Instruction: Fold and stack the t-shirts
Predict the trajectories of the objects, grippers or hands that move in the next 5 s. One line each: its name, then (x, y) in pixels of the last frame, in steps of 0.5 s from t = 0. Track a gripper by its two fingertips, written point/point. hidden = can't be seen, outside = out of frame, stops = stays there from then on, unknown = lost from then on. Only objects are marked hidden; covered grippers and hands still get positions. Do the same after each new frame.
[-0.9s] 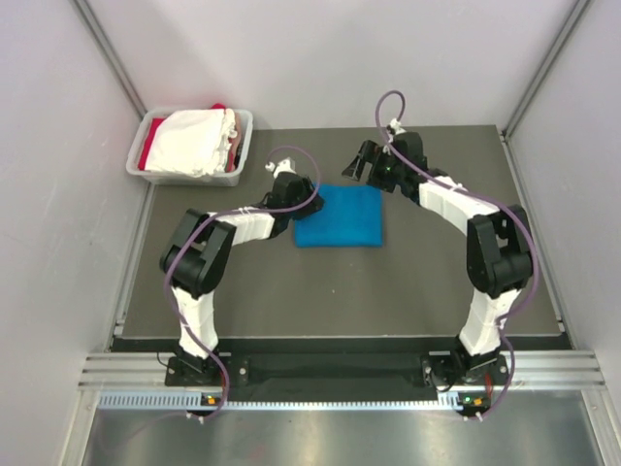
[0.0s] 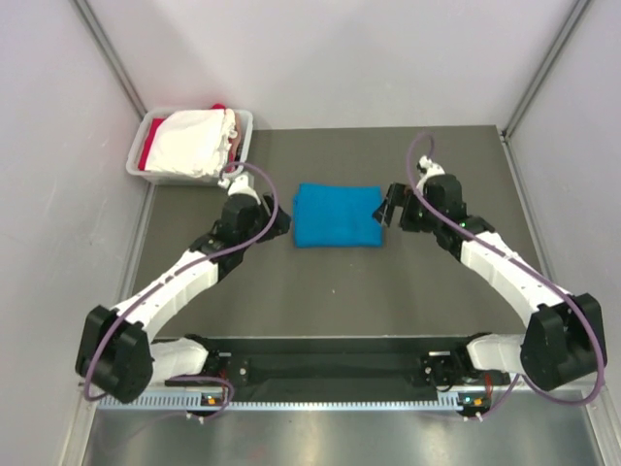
folded blue t-shirt: (338, 216) (338, 216) (338, 216) (338, 216) (338, 215) (343, 211) (375, 191) (435, 166) (464, 153) (473, 150) (473, 149)
robot's left gripper: (268, 224)/(289, 218) (258, 239)/(283, 230) (243, 242)/(271, 230) (246, 250)/(273, 238) (245, 247)/(271, 234) (242, 247)/(267, 233) (237, 242)/(264, 229) (226, 234)/(256, 221) (223, 218)/(254, 206) (225, 217)/(256, 206) (224, 211)/(256, 200)
robot's right gripper: (374, 214)/(402, 218) (377, 225)/(405, 231) (360, 208)/(390, 212) (358, 214)/(381, 219) (359, 219)/(382, 225) (369, 219)/(369, 219) (403, 178)/(403, 178) (462, 160)/(462, 160) (491, 150)/(492, 150) (492, 138)/(506, 144) (492, 107)/(524, 113)

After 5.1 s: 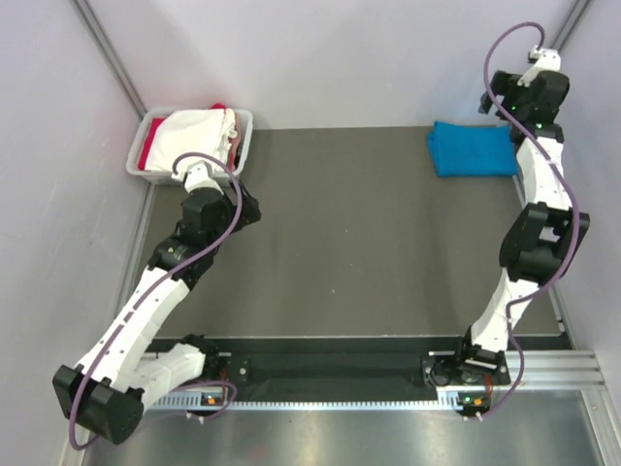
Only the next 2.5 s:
robot's left gripper: (224, 213)/(256, 202) (238, 228)/(267, 215) (236, 227)/(264, 213) (240, 224)/(269, 211) (248, 212)/(276, 198) (250, 205)/(277, 191)
robot's right gripper: (482, 98)/(516, 103) (456, 139)/(485, 147) (461, 121)/(489, 133) (458, 149)/(486, 161) (456, 160)/(484, 172) (447, 169)/(475, 181)

